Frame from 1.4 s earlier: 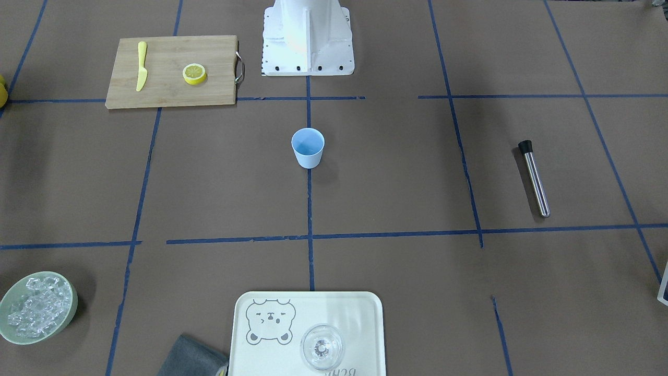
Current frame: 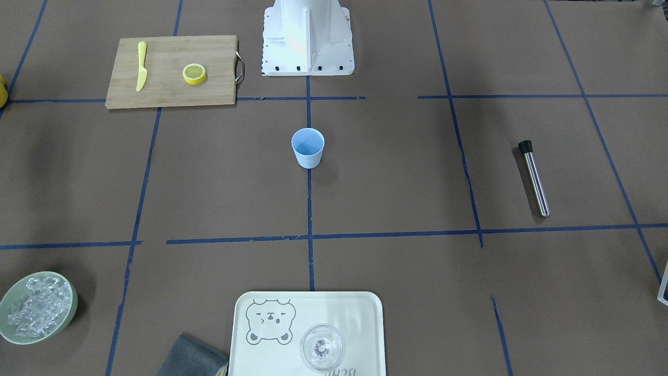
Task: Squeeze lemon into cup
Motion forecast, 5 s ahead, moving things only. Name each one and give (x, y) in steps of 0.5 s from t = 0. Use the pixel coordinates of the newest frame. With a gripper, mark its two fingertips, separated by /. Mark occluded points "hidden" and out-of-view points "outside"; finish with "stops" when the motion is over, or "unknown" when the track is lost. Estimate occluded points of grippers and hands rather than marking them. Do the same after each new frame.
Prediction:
robot's left gripper: outside outside outside outside outside outside/(663, 121) stops
robot's right gripper: outside (66, 145)/(24, 155) (145, 121)/(111, 125) (193, 90)/(161, 90) (207, 74)/(177, 72) stops

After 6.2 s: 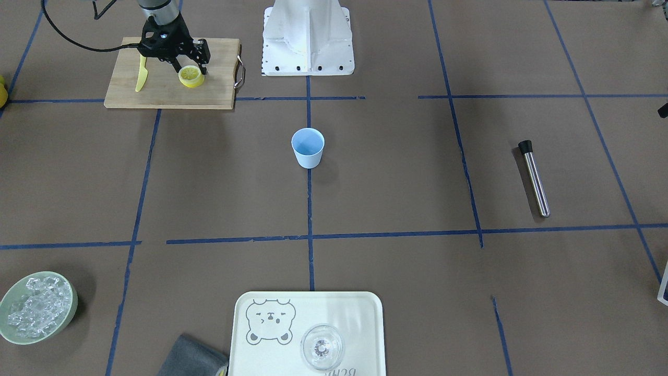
yellow lemon piece: (191, 75) (189, 76) (188, 77) (186, 78) (188, 78) (193, 79) (249, 97) (285, 111) (294, 119) (302, 128) (305, 137)
robot's right gripper: (202, 76)/(179, 75) (201, 79)/(175, 77) (200, 80)/(177, 78) (196, 83)/(180, 82) (196, 80)/(184, 80) (207, 85)/(196, 84) (268, 98)/(257, 98) (306, 123)/(294, 122) (310, 130)/(296, 128) (316, 134)/(302, 132) (317, 137)/(300, 134)

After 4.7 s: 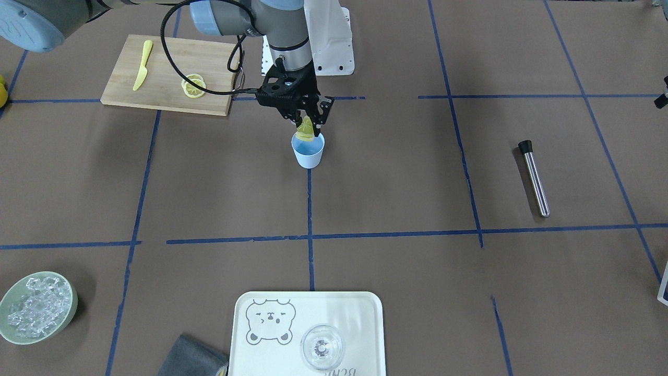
yellow lemon piece: (305, 131) (306, 140) (307, 149) stops
steel muddler with black tip: (534, 179) (534, 179) (534, 179) (534, 179) (534, 179) (534, 179) (534, 179) (534, 179) (532, 178) (475, 164) (418, 150)
robot's left gripper: outside/(657, 105) outside/(658, 105) outside/(654, 107) (635, 142)/(600, 133) (608, 187)/(572, 184) (579, 194)/(544, 193) (564, 192)/(533, 190) (554, 190)/(526, 188) (547, 190)/(528, 188) (533, 191)/(523, 190) (478, 181)/(466, 176)
robot's right gripper: (316, 135)/(302, 133) (320, 137)/(297, 134) (321, 139)/(290, 135) (270, 147)/(234, 143) (205, 151)/(167, 147) (195, 153)/(156, 149) (195, 153)/(156, 149) (195, 153)/(156, 149) (195, 153)/(156, 149) (196, 151)/(157, 148) (188, 150)/(149, 147)

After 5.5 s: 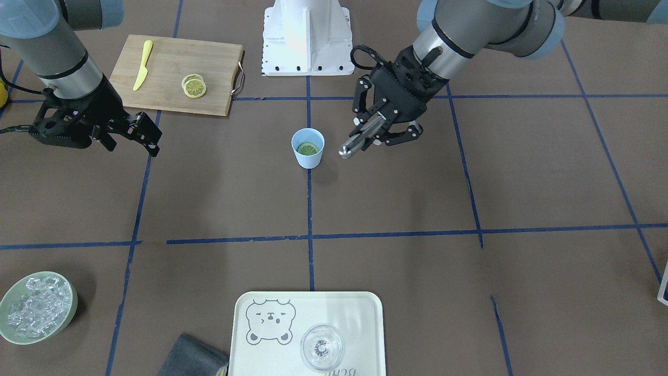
steel muddler with black tip: (362, 137) (302, 122) (296, 116) (298, 115) (300, 118) (301, 119) (302, 120) (303, 123) (303, 127) stops
robot's left gripper: (367, 148)/(356, 138) (299, 131)/(290, 120) (294, 114)/(285, 104) (305, 121)/(295, 112) (304, 122)/(294, 114) (300, 117)/(291, 109) (302, 119)/(293, 112) (303, 127)/(294, 119) (304, 131)/(296, 124) (304, 132)/(295, 125) (301, 127)/(292, 120)
robot's right gripper: (154, 154)/(114, 149) (110, 155)/(69, 150) (99, 156)/(58, 151) stops

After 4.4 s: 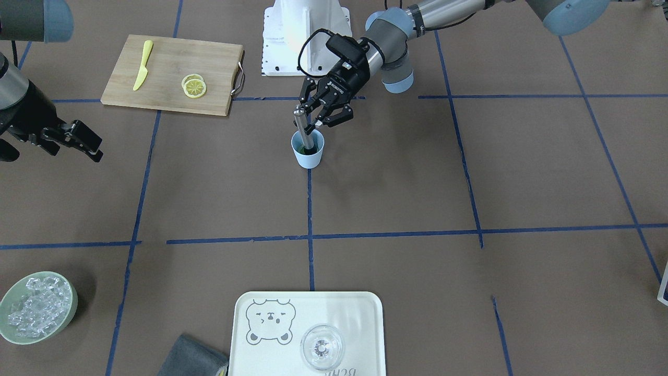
steel muddler with black tip: (304, 131) (303, 130) (311, 134) (320, 138) (352, 152) (415, 177) (479, 203) (533, 176) (533, 169) (524, 166) (521, 165)
robot's left gripper: (304, 132)/(295, 125) (302, 130)/(294, 123) (296, 112)/(287, 105) (305, 113)/(293, 105) (353, 166)/(339, 160) (438, 218)/(425, 211) (506, 206)/(494, 202) (545, 184)/(534, 183) (551, 183)/(540, 183) (529, 177)/(519, 177) (527, 175)/(517, 174)

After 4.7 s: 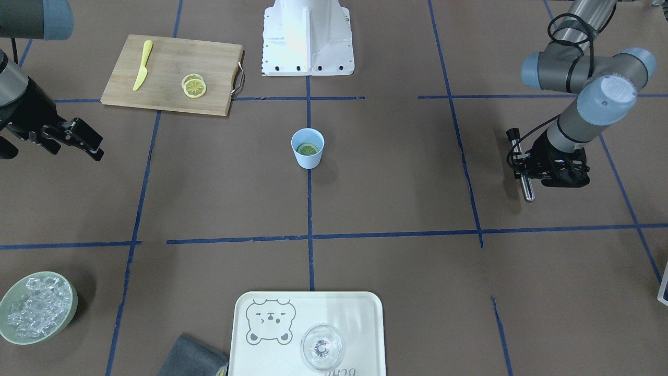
robot's left gripper: (527, 176)/(517, 176) (527, 174)/(517, 174) (528, 174)/(518, 174) (530, 174)/(519, 174) (538, 173)/(515, 173) (566, 170)/(531, 167) (657, 156)/(617, 146) outside outside outside outside
robot's right gripper: (100, 158)/(59, 152) (100, 155)/(59, 149) (100, 155)/(59, 149) (100, 155)/(59, 149) (100, 155)/(59, 149) (89, 156)/(48, 150) (17, 171)/outside outside outside stops

